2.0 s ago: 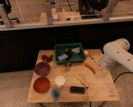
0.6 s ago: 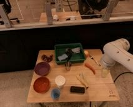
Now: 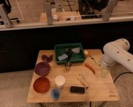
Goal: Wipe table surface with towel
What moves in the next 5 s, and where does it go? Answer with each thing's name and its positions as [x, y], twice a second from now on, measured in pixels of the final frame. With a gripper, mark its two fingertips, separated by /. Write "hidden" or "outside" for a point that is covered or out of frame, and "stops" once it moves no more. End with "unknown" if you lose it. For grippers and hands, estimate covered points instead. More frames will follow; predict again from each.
robot's right gripper: [103, 77]/[99, 62] [96, 71]/[92, 57] [87, 60]/[83, 47] [84, 54]/[80, 43] [83, 54]/[80, 43] [79, 54]/[76, 43] [77, 56]/[75, 45] [76, 55]/[74, 45] [77, 56]/[75, 45] [78, 56]/[75, 46] [79, 56]/[76, 46]

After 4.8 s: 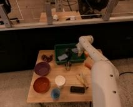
robot's right gripper: [78, 56]/[76, 46] [79, 56]/[76, 46] [79, 56]/[76, 46] [79, 56]/[76, 46] [79, 56]/[76, 46] [78, 56]/[75, 46] [78, 57]/[76, 48] [77, 54]/[76, 51] [77, 55]/[76, 52] [78, 57]/[76, 49] [79, 57]/[76, 47]

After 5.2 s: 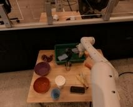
gray folded towel: [76, 50] [76, 50] [76, 50] [76, 50] [76, 50] [75, 50] [76, 50] [83, 51] [90, 58] [91, 60] [92, 60]
robot's right gripper: [79, 57]/[76, 47] [79, 57]/[76, 47] [79, 57]/[76, 47] [78, 55]/[76, 49] [77, 53]/[77, 52] [77, 52]/[76, 52] [79, 50]/[79, 49] [87, 48]/[86, 48] [93, 55]/[93, 54] [94, 57]/[94, 56] [94, 56]/[93, 56]

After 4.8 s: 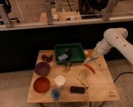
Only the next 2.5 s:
gray folded towel: [91, 60] [93, 61] [102, 69] [101, 77] [98, 80] [97, 80]
robot's right gripper: [94, 56]/[93, 56] [97, 58]/[96, 57] [108, 66]/[108, 65] [106, 74]/[106, 73] [104, 77]/[103, 77] [103, 78]/[103, 77]

